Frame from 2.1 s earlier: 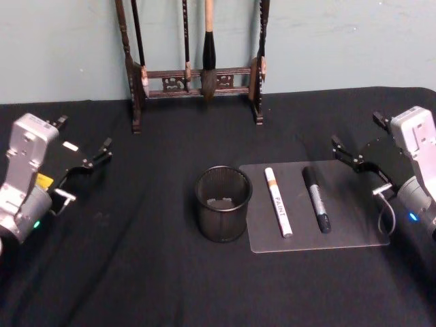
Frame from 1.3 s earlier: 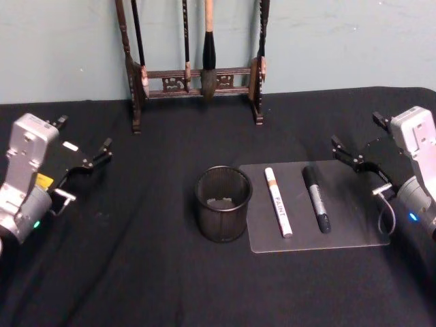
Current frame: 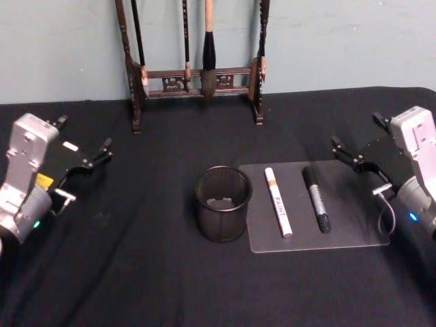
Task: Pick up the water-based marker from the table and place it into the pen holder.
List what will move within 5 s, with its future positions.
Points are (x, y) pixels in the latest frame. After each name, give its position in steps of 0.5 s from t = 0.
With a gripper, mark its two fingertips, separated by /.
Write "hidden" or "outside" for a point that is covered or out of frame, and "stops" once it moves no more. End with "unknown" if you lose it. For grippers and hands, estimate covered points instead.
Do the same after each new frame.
robot's right gripper: (337, 142)/(377, 120) (335, 146)/(374, 124) (321, 156)/(358, 138) (301, 169)/(336, 157) (295, 181)/(330, 169) (296, 188)/(332, 177) (296, 191)/(331, 181) (295, 193)/(330, 183) stops

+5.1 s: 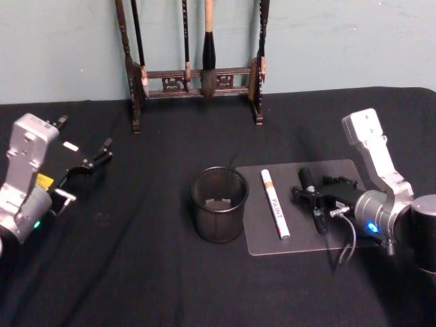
black marker: (313, 200) (317, 199) (320, 199) (321, 183) (312, 146) (283, 130) (250, 136) (231, 146) (216, 153) (204, 157) (206, 168)
robot's right gripper: (298, 194)/(326, 184) (306, 192)/(318, 187) (308, 191)/(317, 188) (309, 179)/(318, 175) (304, 130)/(313, 126) (263, 109)/(272, 103) (235, 126)/(242, 119) (218, 136)/(224, 129) (195, 144)/(201, 137) (188, 149)/(195, 141) (188, 154)/(194, 146)

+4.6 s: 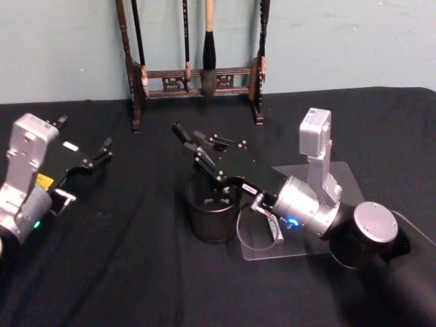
black marker: (202, 158) (207, 170) (212, 182) (213, 187) stops
robot's right gripper: (188, 150)/(195, 142) (188, 153)/(194, 146) (182, 157)/(197, 140) (177, 165)/(203, 134) (195, 147)/(223, 117) (251, 134)/(285, 111) (262, 166)/(294, 145) (253, 191)/(284, 170) (247, 201)/(277, 180) (246, 205)/(276, 184) (247, 208)/(277, 187)

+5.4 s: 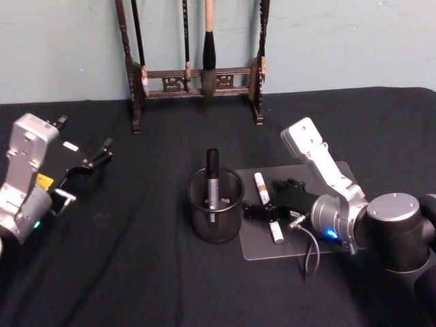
white paint marker: (268, 208) (270, 206) (272, 205) (274, 195) (271, 168) (254, 146) (229, 144) (211, 150) (205, 155) (203, 159) (205, 184)
robot's right gripper: (247, 208)/(276, 187) (253, 203)/(269, 191) (259, 199)/(265, 195) (260, 197)/(266, 193) (260, 158)/(266, 154) (244, 135)/(250, 130) (219, 134)/(225, 129) (198, 141)/(205, 136) (194, 150)/(200, 144) (194, 152)/(200, 147) (186, 156)/(205, 139)

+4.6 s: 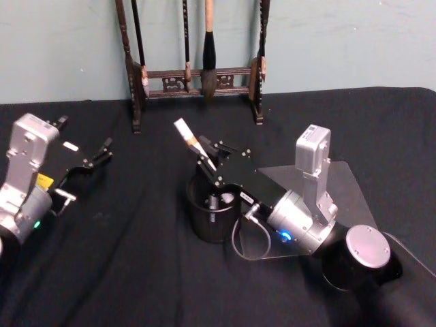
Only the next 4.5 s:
white paint marker: (203, 160) (205, 190) (205, 196) stops
robot's right gripper: (193, 152)/(200, 146) (184, 157)/(206, 138) (180, 159)/(211, 131) (213, 121)/(248, 96) (280, 119)/(318, 99) (297, 146)/(334, 126) stops

